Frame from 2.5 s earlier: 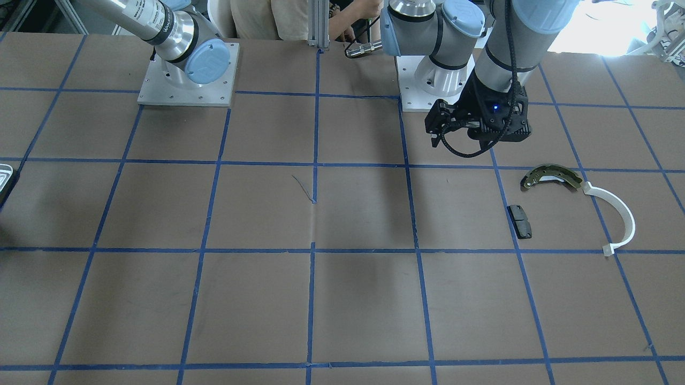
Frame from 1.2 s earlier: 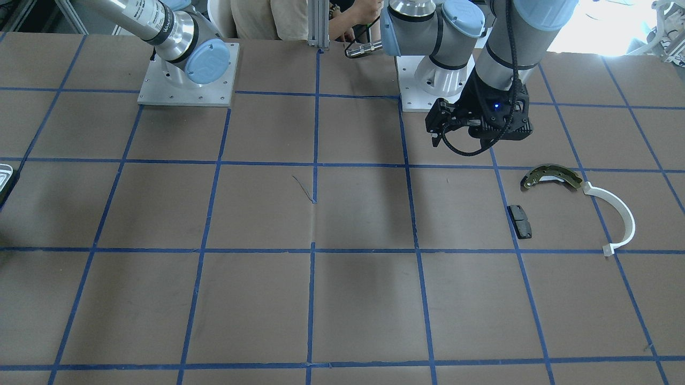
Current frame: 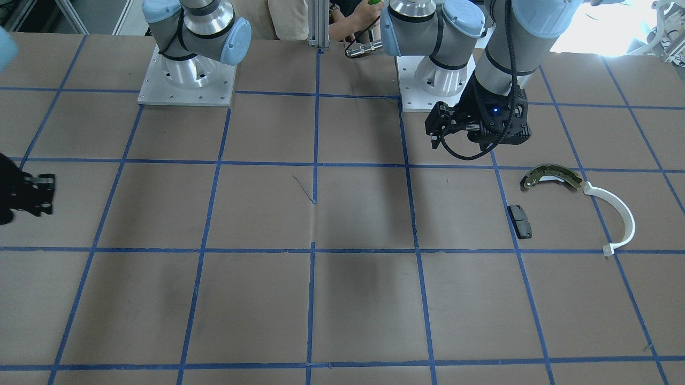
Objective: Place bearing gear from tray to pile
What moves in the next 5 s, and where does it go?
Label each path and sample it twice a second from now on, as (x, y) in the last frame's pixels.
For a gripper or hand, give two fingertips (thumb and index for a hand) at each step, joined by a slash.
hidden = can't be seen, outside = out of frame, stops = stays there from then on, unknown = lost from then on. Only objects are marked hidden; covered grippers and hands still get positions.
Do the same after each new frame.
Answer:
robot's left gripper: (479, 149)/(435, 147) (478, 150)/(435, 148) (478, 150)/(435, 149) (480, 150)/(437, 148) (477, 152)/(435, 151) (450, 166)/(409, 165) (397, 190)/(357, 186) (358, 212)/(322, 205) (345, 218)/(316, 213) (336, 220)/(323, 217) (339, 225)/(328, 222)
robot's right gripper: (110, 216)/(102, 218) (266, 215)/(260, 218) (321, 219)/(316, 221) (331, 215)/(310, 229) (294, 226)/(259, 247) (169, 236)/(121, 245) (28, 235)/outside outside outside outside outside

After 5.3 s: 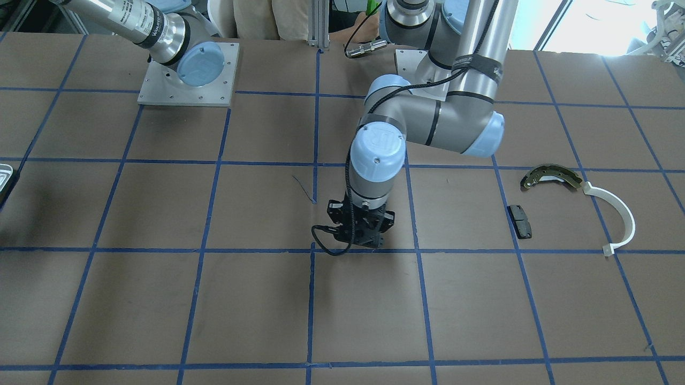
robot's left gripper: (361, 232)/(349, 229) (434, 237)/(421, 235) (502, 225)/(489, 224) (544, 212)/(532, 211) (559, 208)/(549, 206) (554, 212)/(543, 211) (552, 214)/(542, 213) (559, 215)/(540, 211) (573, 215)/(538, 208) (559, 214)/(521, 203) (524, 217)/(486, 203)
robot's right gripper: outside outside outside outside outside outside (99, 272)/(90, 281) (235, 256)/(225, 262) (322, 221)/(313, 223) (336, 216)/(323, 217) (302, 227)/(260, 229)

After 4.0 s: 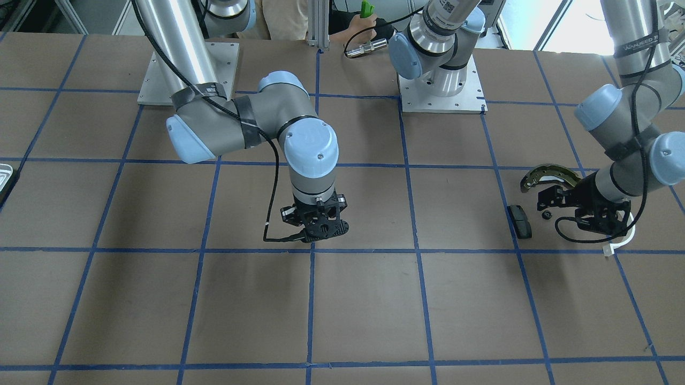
robot's left gripper: (573, 215)/(538, 208) (560, 214)/(523, 204) (528, 217)/(489, 203) (463, 223)/(424, 207) (414, 218)/(376, 207) (380, 222)/(343, 215) (361, 228)/(326, 220) (352, 225)/(327, 219) (348, 222)/(337, 219) (393, 233)/(380, 231) (490, 228)/(477, 227)
robot's right gripper: (319, 223)/(310, 225) (336, 215)/(325, 216) (306, 227)/(265, 229) (240, 194)/(190, 197) (191, 149)/(133, 152) (193, 119)/(135, 125) (184, 130)/(125, 133) stops

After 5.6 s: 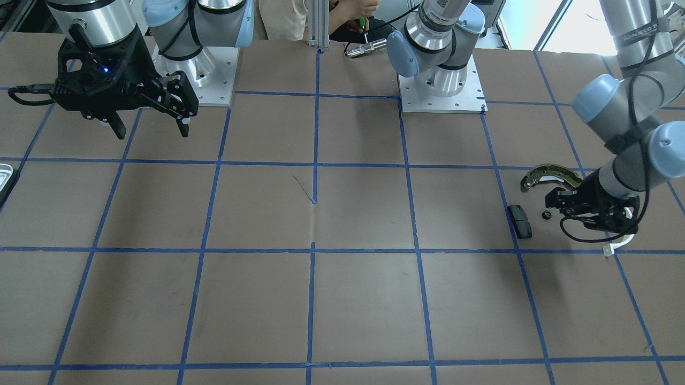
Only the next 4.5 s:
hand on the right: (368, 4)/(376, 10) (363, 8)/(370, 16) (357, 12)/(365, 22) (354, 13)/(362, 23) (358, 7)/(367, 11) (367, 6)/(376, 10) (371, 8)/(380, 13) (369, 10)/(378, 18) (358, 14)/(366, 22) (346, 18)/(352, 24)
robot's left gripper: (567, 214)/(555, 213) (576, 214)/(565, 211) (569, 217)/(558, 214) (566, 218)/(555, 215) (559, 216)/(549, 213) (570, 215)/(547, 209) (585, 215)/(555, 207) (586, 211)/(549, 207) (553, 200)/(509, 194) (492, 166)/(446, 159)

